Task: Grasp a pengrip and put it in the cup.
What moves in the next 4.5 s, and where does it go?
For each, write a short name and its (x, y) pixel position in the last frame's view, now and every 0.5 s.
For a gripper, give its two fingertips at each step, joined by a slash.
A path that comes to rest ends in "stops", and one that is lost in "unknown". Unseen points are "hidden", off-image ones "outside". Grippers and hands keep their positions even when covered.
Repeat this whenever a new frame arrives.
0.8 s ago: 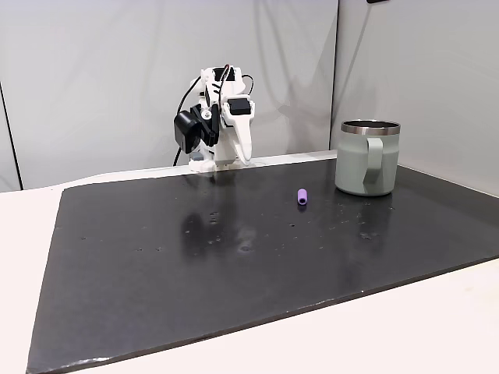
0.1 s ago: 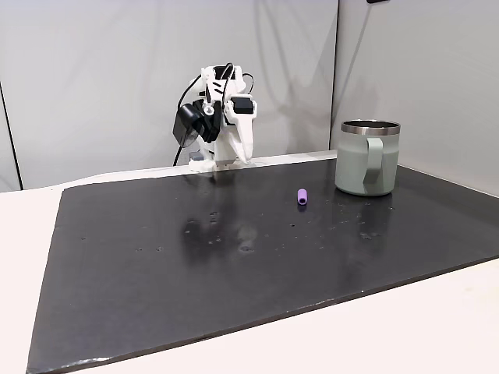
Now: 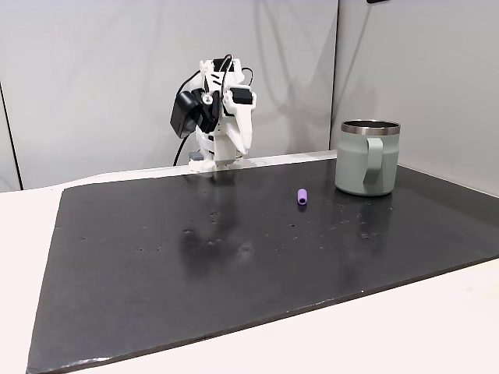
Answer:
purple pen grip: (302, 196) (302, 196) (302, 196) (302, 196) (300, 196) (298, 185) (326, 129) (353, 102) (369, 111) hidden
white robot gripper: (244, 154)/(248, 149) (260, 136)/(266, 131) (276, 163)/(288, 162) (282, 179)/(302, 182) (286, 193)/(311, 197) (293, 186)/(306, 187) (320, 135)/(333, 132) (347, 109)/(360, 105) (363, 119)/(380, 115) (366, 121)/(386, 117)

